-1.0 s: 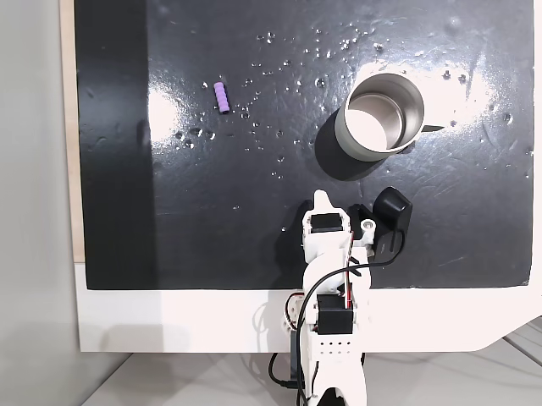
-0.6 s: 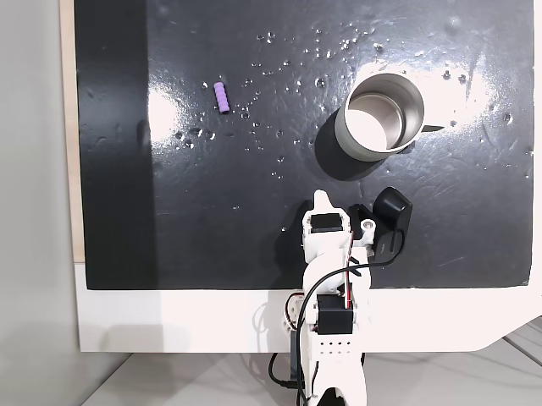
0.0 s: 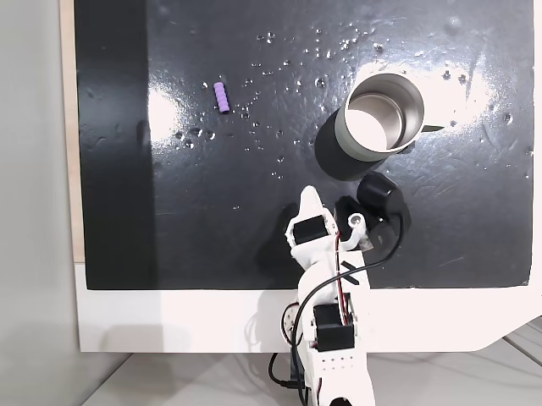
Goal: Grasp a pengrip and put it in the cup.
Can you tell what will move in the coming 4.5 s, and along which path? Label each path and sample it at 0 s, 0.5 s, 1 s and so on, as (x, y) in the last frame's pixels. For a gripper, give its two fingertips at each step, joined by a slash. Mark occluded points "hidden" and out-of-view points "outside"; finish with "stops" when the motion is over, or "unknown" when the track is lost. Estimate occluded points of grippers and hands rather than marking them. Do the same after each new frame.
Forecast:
gripper: (315, 187)/(315, 187) (277, 183)/(273, 180) (225, 136)/(207, 130) (216, 109)/(190, 110) (221, 98)/(196, 102) (228, 108)/(205, 111) (229, 107)/(208, 110) (229, 103)/(228, 103) (249, 86)/(247, 86) (373, 96)/(372, 95)

